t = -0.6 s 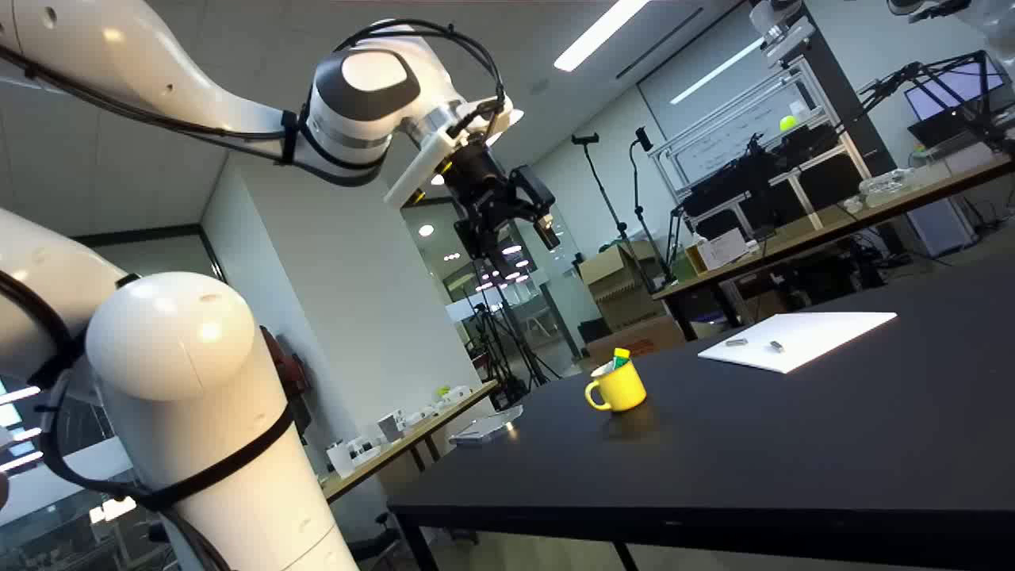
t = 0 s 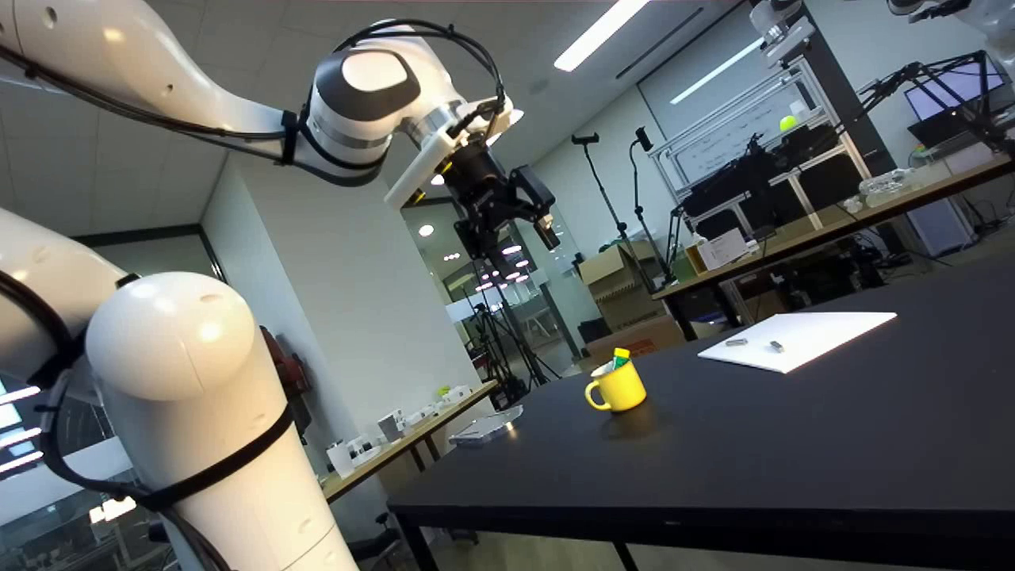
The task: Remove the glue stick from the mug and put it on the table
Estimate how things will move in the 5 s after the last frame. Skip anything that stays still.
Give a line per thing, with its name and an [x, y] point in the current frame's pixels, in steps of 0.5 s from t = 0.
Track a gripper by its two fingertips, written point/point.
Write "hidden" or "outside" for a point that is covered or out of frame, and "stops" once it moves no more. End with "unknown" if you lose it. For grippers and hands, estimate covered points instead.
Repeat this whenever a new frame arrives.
gripper: [555, 245]/[512, 274] [555, 246]/[513, 274] [597, 231]/[554, 260] [650, 226]/[609, 246] [643, 254]/[607, 264] [634, 292]/[599, 298] [630, 324]/[595, 326] [635, 345]/[599, 345] [637, 363]/[610, 362] stops

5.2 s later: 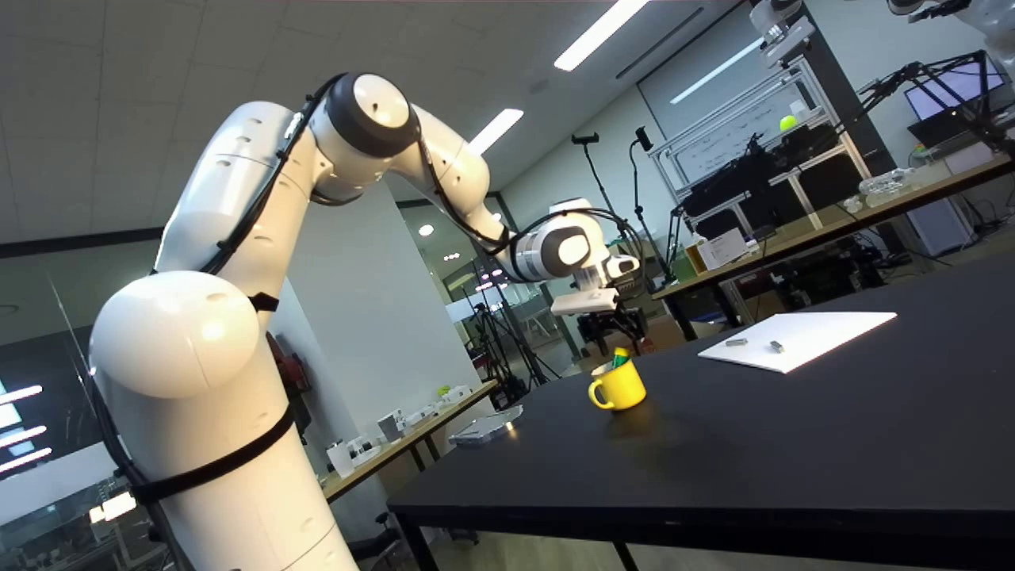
green and yellow glue stick: [619, 376] [619, 376] [619, 376] [617, 357] [616, 339] [626, 312] [655, 314] [672, 334] [684, 350] [695, 361] [699, 366]
gripper: [639, 354]/[608, 355] [638, 347]/[602, 349] [630, 348]/[606, 349] [629, 350]/[616, 351] [628, 330]/[615, 331] [626, 283]/[613, 286] [660, 280]/[645, 286] [671, 306]/[656, 312] [678, 316]/[664, 322] [692, 330]/[677, 336] [694, 330]/[675, 338]

